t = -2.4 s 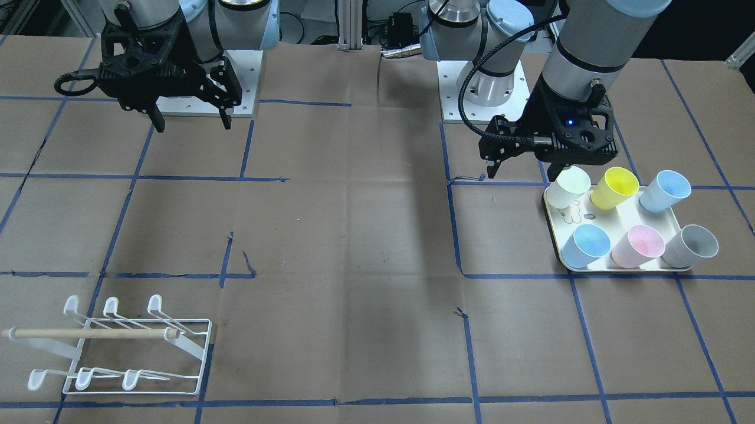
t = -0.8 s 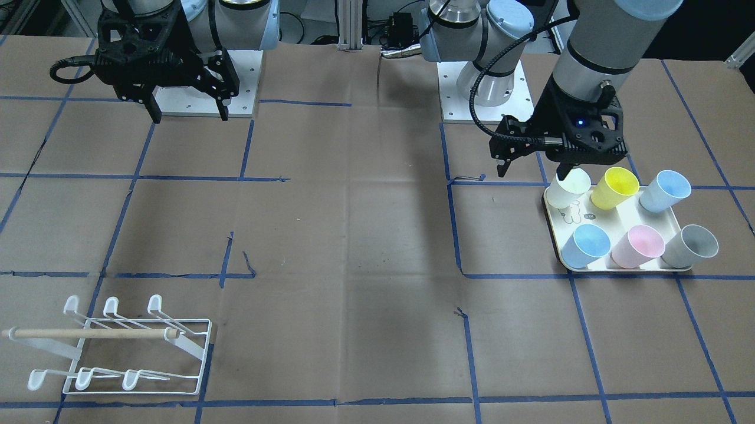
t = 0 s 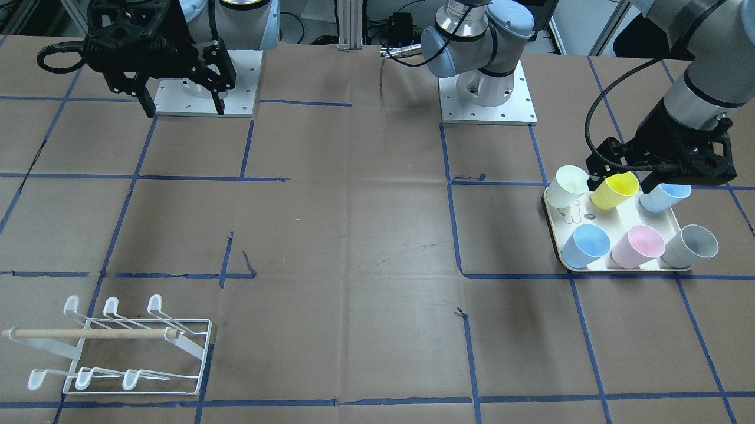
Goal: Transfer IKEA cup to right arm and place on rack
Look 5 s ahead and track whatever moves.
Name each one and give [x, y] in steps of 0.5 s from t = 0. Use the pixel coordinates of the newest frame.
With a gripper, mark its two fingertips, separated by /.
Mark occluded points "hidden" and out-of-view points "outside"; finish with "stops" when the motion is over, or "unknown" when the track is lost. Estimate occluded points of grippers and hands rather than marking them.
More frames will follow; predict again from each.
light blue cup: [585, 246] [585, 246] [585, 246] [585, 246] [586, 246] [599, 248] [612, 250] [617, 254] [586, 272] [556, 289] [489, 277]
robot's left gripper: [640, 189]/[591, 187] [640, 223]/[593, 221] [606, 237]/[564, 236] [589, 241]/[549, 239] [588, 242]/[550, 241] [580, 244]/[562, 243] [583, 244]/[582, 244] [614, 241]/[613, 241] [606, 244]/[605, 244] [566, 261]/[565, 260] [474, 267]/[473, 267]
robot's right gripper: [220, 112]/[157, 114] [218, 111]/[155, 114] [218, 109]/[155, 112] [222, 109]/[160, 112] [247, 123]/[190, 124] [274, 125]/[226, 130] [293, 138]/[259, 148] [299, 136]/[273, 148] stops

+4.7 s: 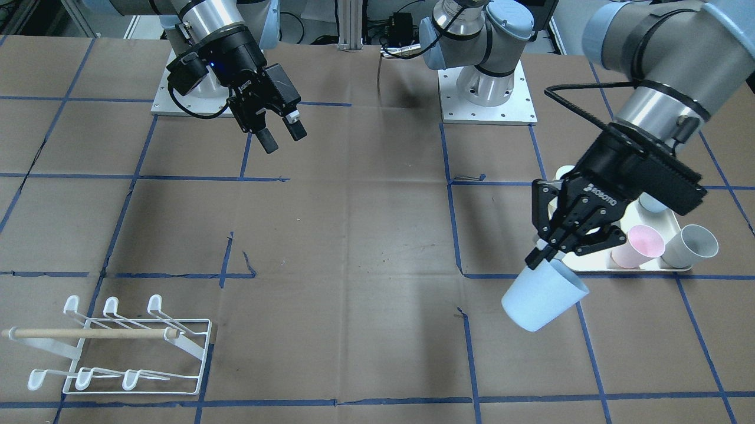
light blue cup: [545, 296] [458, 267] [401, 235] [369, 206] [349, 205] [346, 203] stops
robot's left gripper: [536, 267]/[535, 266] [446, 256]/[445, 255] [388, 199]/[387, 198] [367, 180]/[366, 179] [350, 181]/[349, 180] [345, 178]/[344, 177] stops
robot's right gripper: [300, 139]/[274, 151] [297, 138]/[272, 150] [296, 138]/[272, 150] [289, 132]/[276, 144] [291, 138]/[285, 146] [297, 156]/[291, 158] [302, 176]/[298, 173] [326, 197]/[319, 190] [336, 205]/[328, 195] [342, 209]/[332, 199] [345, 210]/[337, 202]

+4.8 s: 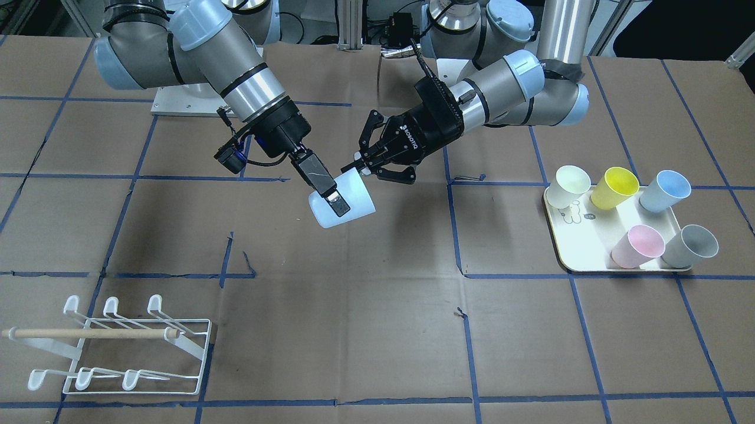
light blue cup: [342, 200] [343, 199] [344, 197] [335, 208] [322, 223] [269, 259] [170, 320] [108, 366] [81, 394] [97, 396] [117, 389]
robot's left gripper: [343, 176]/[342, 175] [344, 176]/[341, 172] [362, 190]/[338, 150] [418, 218]/[379, 175] [483, 249]/[436, 215] [541, 273]/[491, 263] [565, 243]/[516, 243] [559, 182]/[512, 184] [580, 166]/[531, 167] [624, 160]/[577, 158] [615, 153]/[573, 150]
robot's right gripper: [344, 210]/[335, 200] [346, 208]/[339, 201] [347, 208]/[339, 201] [346, 209]/[338, 202] [333, 227]/[321, 223] [260, 283]/[227, 285] [180, 336]/[128, 337] [121, 372]/[61, 372] [103, 410]/[45, 408] [119, 409]/[66, 408] [138, 394]/[89, 392]

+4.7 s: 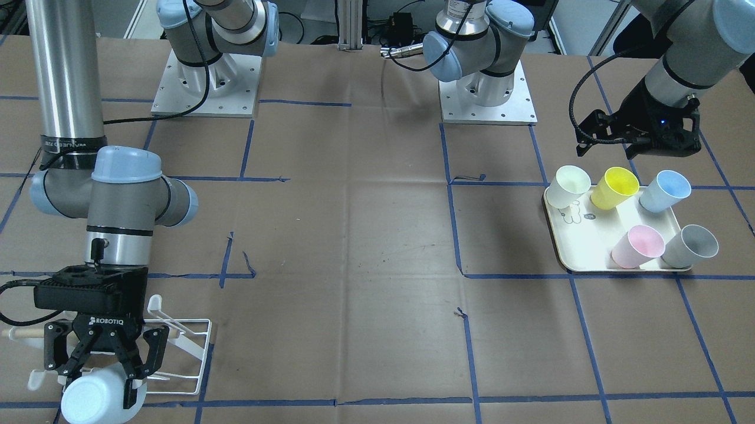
light blue cup: [103, 397] [124, 385] [140, 378] stops
white cup: [567, 186] [567, 186] [567, 186] [567, 186] [568, 186] [571, 190] [592, 198] [625, 210] [653, 225] [614, 280] [558, 313]
robot's left gripper: [625, 156]/[579, 153] [609, 155]/[568, 153] [586, 178]/[548, 176] [577, 186]/[541, 185] [574, 185]/[544, 183] [559, 180]/[557, 180] [576, 182]/[575, 182] [628, 191]/[627, 191] [646, 228]/[645, 228] [632, 265]/[630, 264] [547, 286]/[546, 285]
robot's right gripper: [126, 404]/[74, 403] [147, 389]/[91, 387] [150, 385]/[82, 383] [134, 371]/[56, 369] [214, 327]/[148, 328] [317, 280]/[282, 285] [339, 242]/[322, 250] [338, 236]/[322, 245] [336, 234]/[321, 244] [329, 237]/[315, 246] [319, 241]/[306, 247]

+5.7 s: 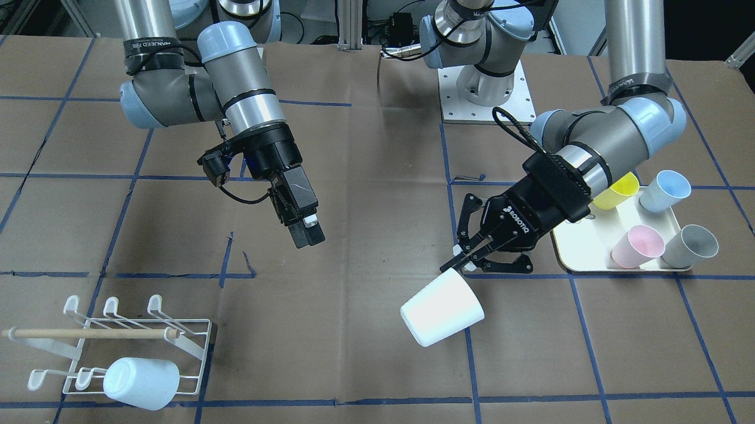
white cup: [442, 309] [412, 294] [381, 280] [364, 272] stops
robot's left gripper: [431, 266]/[431, 265] [389, 253]/[389, 252] [371, 246]/[370, 246] [365, 240]/[364, 239] stops
robot's right gripper: [318, 238]/[306, 241] [324, 233]/[323, 233] [352, 245]/[346, 242] [374, 250]/[361, 247] [380, 250]/[367, 247] [370, 256]/[358, 252] [366, 267]/[355, 261] [370, 277]/[358, 271] [370, 280]/[359, 273] [369, 279]/[357, 272] [363, 282]/[353, 274]

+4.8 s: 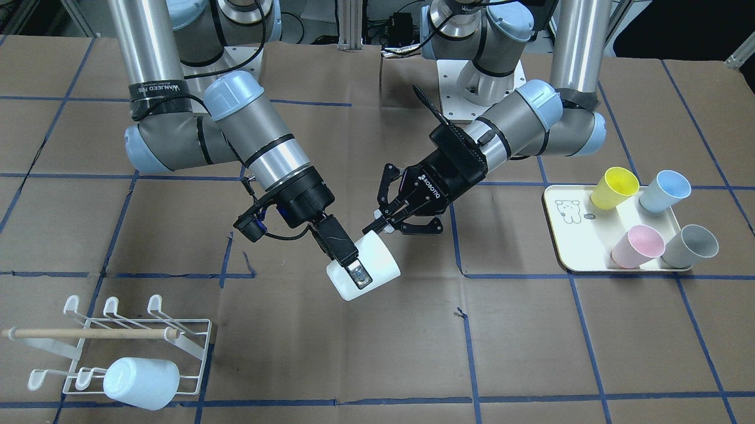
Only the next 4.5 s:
white cup: [363, 266] [363, 265] [363, 265] [356, 267] [314, 283] [271, 299] [197, 323] [56, 361] [3, 381] [2, 387]
robot's left gripper: [365, 236]/[364, 235] [364, 236]/[364, 235] [365, 235]/[364, 234] [378, 249]/[360, 225] [418, 260]/[378, 215] [481, 263]/[435, 222] [551, 313]/[494, 283] [597, 305]/[540, 298] [584, 233]/[527, 233] [559, 189]/[503, 189]
robot's right gripper: [364, 281]/[354, 274] [365, 283]/[356, 276] [367, 284]/[359, 278] [366, 283]/[359, 278] [360, 287]/[353, 281] [301, 316]/[297, 311] [191, 343]/[166, 346] [43, 374]/outside outside [8, 410]/outside

